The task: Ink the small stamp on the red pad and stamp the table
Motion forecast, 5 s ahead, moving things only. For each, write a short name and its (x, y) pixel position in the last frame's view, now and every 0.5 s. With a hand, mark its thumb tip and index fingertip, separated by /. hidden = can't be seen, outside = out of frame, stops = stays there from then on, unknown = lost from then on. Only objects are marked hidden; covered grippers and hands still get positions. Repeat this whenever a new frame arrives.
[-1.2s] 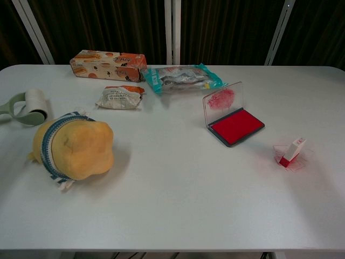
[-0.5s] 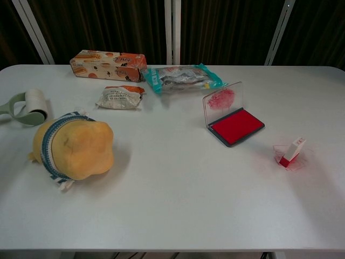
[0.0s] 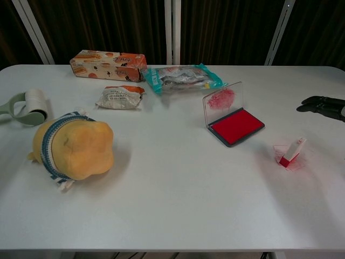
small white stamp with red base: (292, 152) (292, 152) (292, 152) (292, 152) (291, 150) (268, 115) (238, 117) (236, 118) (254, 111) (278, 131) (287, 146)
five-fingered robot hand: (344, 158)/(297, 110) (311, 160)/(275, 125) (298, 158)/(280, 140) (294, 157)/(282, 144) (291, 155)/(285, 146) (267, 120)/(262, 111) (236, 123)/(230, 115) (233, 125)/(227, 117) (251, 116)/(246, 108) (276, 136)/(271, 128) (286, 151)/(281, 143)

